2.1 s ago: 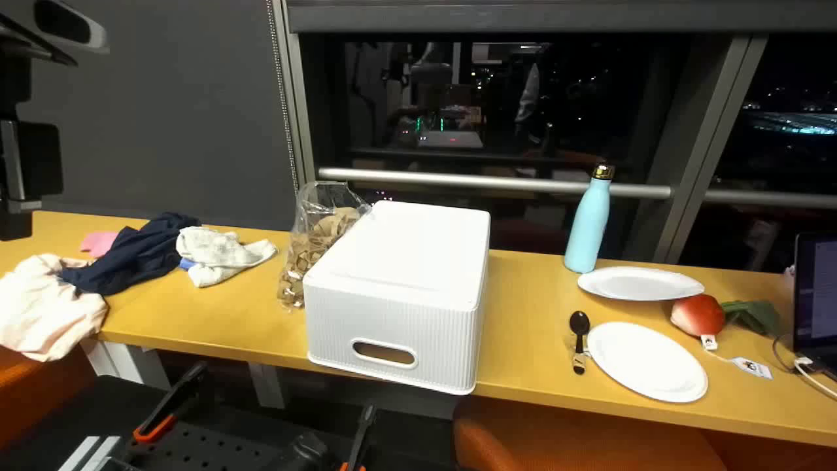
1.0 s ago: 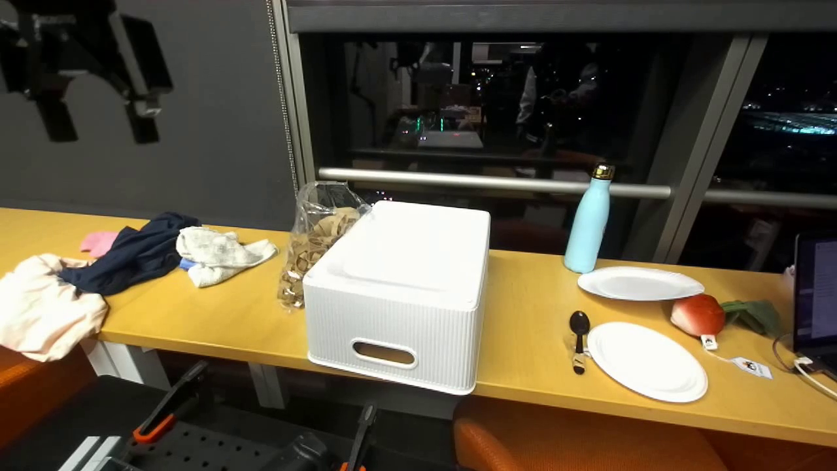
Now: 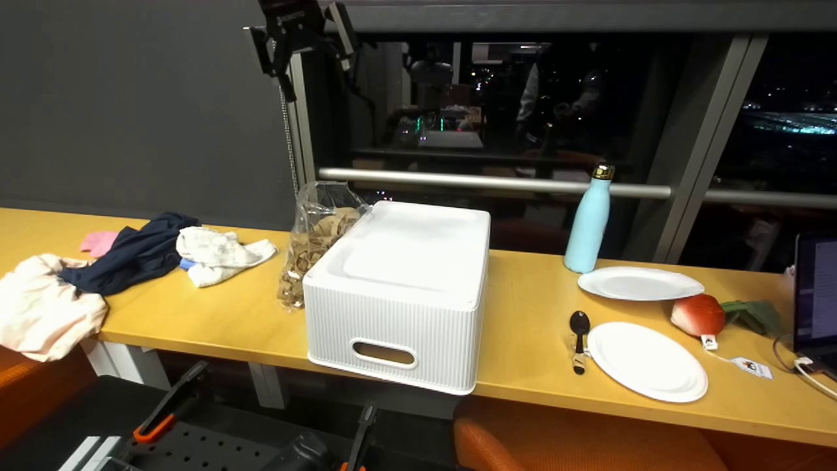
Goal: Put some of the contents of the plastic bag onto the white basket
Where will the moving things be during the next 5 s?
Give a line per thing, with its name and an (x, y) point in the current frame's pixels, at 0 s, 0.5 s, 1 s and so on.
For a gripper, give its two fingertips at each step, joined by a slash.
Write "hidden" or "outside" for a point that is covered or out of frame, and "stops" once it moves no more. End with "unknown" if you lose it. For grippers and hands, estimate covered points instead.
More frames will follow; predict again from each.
gripper: (347, 88)/(296, 100) (384, 118)/(336, 127) (373, 163)/(328, 171) (377, 168)/(335, 176) (369, 179)/(327, 187) (377, 186)/(335, 195) (378, 198)/(337, 211) (354, 192)/(326, 201) (357, 197)/(353, 198) (352, 199)/(351, 199) (345, 198)/(345, 198)

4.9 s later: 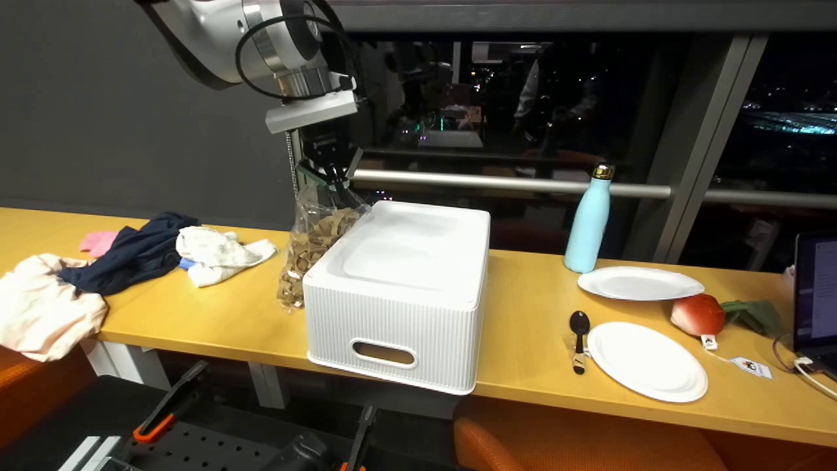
gripper: (347, 199)/(347, 199) (336, 199)/(336, 199) (349, 213)/(348, 213) (343, 225)/(343, 225) (343, 222)/(326, 225) (356, 217)/(316, 223) (360, 220)/(318, 226) (356, 219)/(314, 225) (353, 222)/(312, 230) (357, 227)/(316, 234) (355, 236)/(328, 241)

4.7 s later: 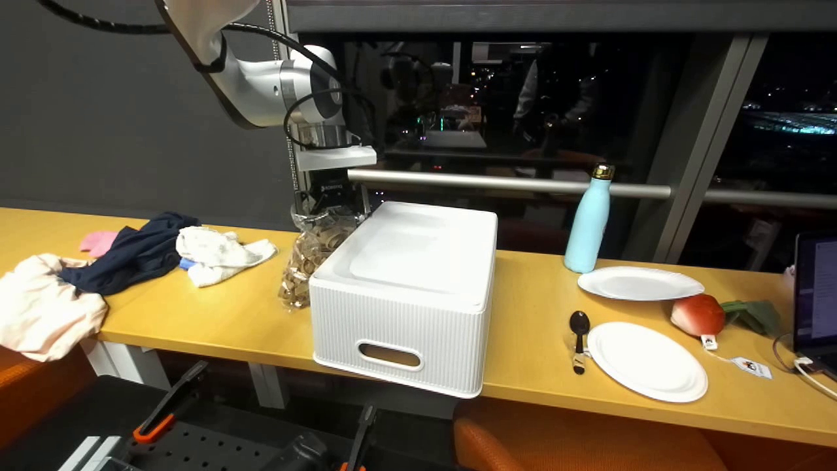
small bunch of tan rubber bands: (339, 238) (340, 241) (339, 229) (340, 206) (359, 177) (392, 178) (400, 200) (407, 223) (412, 237) stops
gripper: (358, 231)/(319, 238) (350, 237)/(333, 240) (342, 232)/(340, 232) (339, 207)/(337, 208) (359, 179)/(357, 180) (402, 185)/(400, 185) (406, 220)/(402, 221) (419, 224)/(394, 228) (397, 202)/(354, 210) (369, 197)/(345, 202) (348, 206)/(347, 206)

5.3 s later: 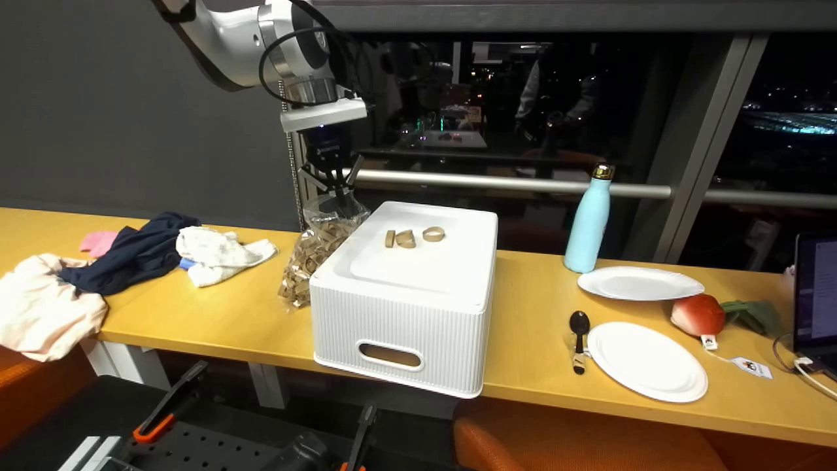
gripper: (345, 205)/(345, 205) (356, 214)/(356, 214) (347, 216)/(347, 216) (343, 220)/(342, 220) (340, 230)/(337, 231) (350, 228)/(327, 234) (357, 230)/(319, 240) (358, 236)/(323, 246) (351, 242)/(334, 247) (336, 240)/(334, 241) (317, 222)/(315, 222)

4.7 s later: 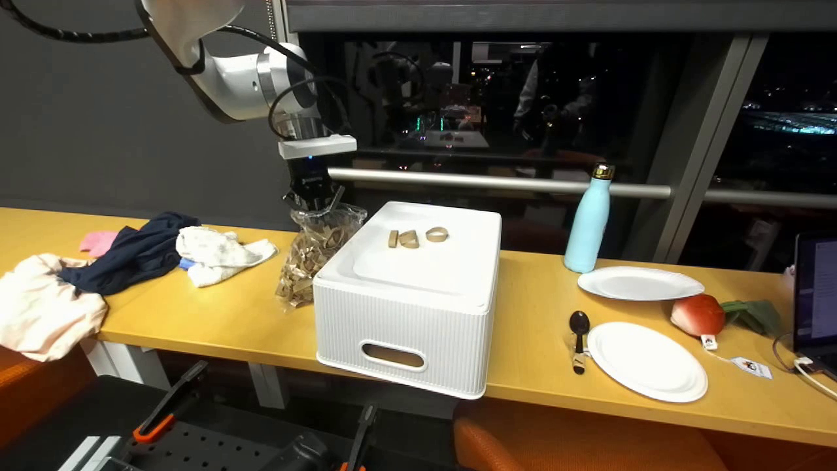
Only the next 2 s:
larger bunch of tan rubber bands: (326, 242) (327, 225) (328, 208) (338, 194) (364, 186)
gripper: (326, 232)/(324, 233) (317, 214)/(315, 214) (328, 202)/(326, 202) (337, 190)/(335, 191) (367, 182)/(365, 182)

